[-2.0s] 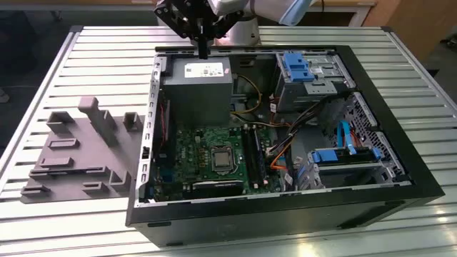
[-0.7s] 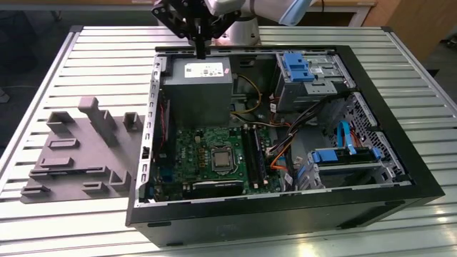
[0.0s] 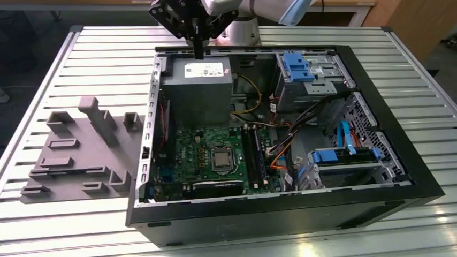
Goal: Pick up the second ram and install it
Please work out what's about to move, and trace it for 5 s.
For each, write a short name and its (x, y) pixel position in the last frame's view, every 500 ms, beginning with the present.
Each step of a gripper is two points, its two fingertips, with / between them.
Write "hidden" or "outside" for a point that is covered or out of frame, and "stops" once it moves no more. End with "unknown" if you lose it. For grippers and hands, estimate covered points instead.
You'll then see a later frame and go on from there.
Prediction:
gripper: (200, 57)/(200, 57) (198, 57)/(198, 57) (197, 57)/(196, 57) (195, 58)/(195, 58) (193, 58)/(192, 58) (189, 58)/(189, 58) (186, 58)/(186, 58) (183, 58)/(183, 58) (180, 58)/(180, 58) (177, 58)/(177, 58) (174, 58)/(174, 58)

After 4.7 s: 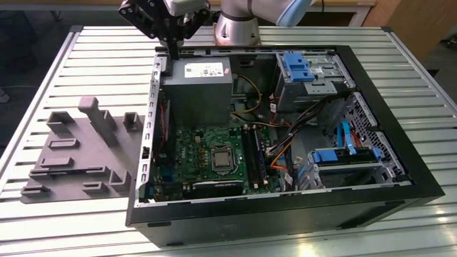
gripper: (176, 58)/(176, 58) (173, 58)/(173, 58) (171, 58)/(170, 58) (169, 58)/(168, 58) (167, 58)/(167, 58) (166, 58)/(166, 58) (163, 58)/(163, 58) (162, 58)/(162, 58) (161, 58)/(160, 58) stops

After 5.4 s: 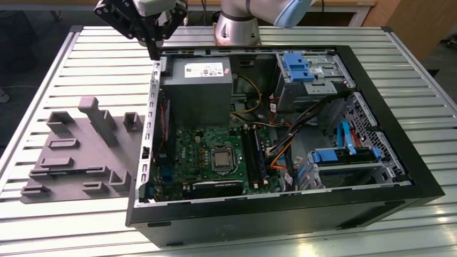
gripper: (157, 59)/(157, 59) (156, 59)/(156, 59) (156, 59)/(155, 59) (155, 59)/(155, 59) (154, 59)/(154, 59) (154, 59)/(153, 59) (153, 59)/(152, 59) (151, 59)/(151, 59) (150, 59)/(150, 59) stops

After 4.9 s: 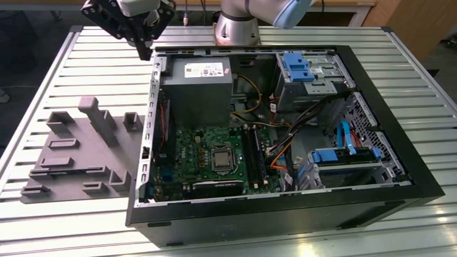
gripper: (147, 59)/(147, 59) (146, 59)/(145, 59) (145, 59)/(144, 59) (143, 59)/(143, 59) (143, 59)/(142, 59) (142, 59)/(141, 59) (141, 59)/(140, 59) (140, 59)/(140, 59) (139, 59)/(138, 59) stops

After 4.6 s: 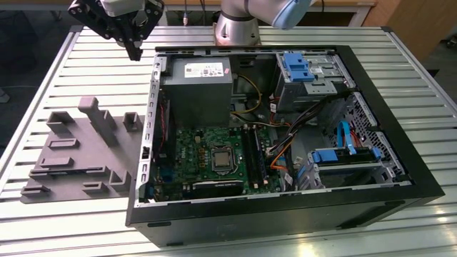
gripper: (137, 59)/(137, 59) (136, 59)/(136, 59) (135, 59)/(135, 59) (134, 59)/(133, 59) (132, 59)/(132, 59) (131, 59)/(131, 59) (130, 59)/(129, 59) (128, 59)/(127, 59) (126, 59)/(125, 59) (124, 59)/(123, 59) (121, 59)/(121, 59)

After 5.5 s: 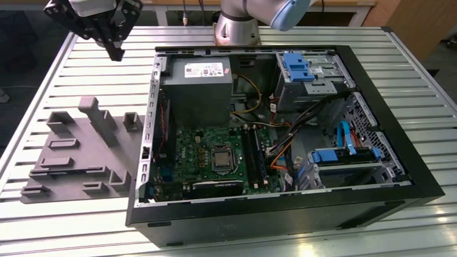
gripper: (119, 60)/(119, 60) (116, 60)/(116, 60) (115, 60)/(114, 60) (112, 60)/(112, 60) (110, 60)/(110, 60) (109, 60)/(108, 60) (108, 60)/(107, 60) (106, 60)/(106, 60) (104, 60)/(104, 60) (102, 60)/(102, 60) (100, 60)/(100, 60)

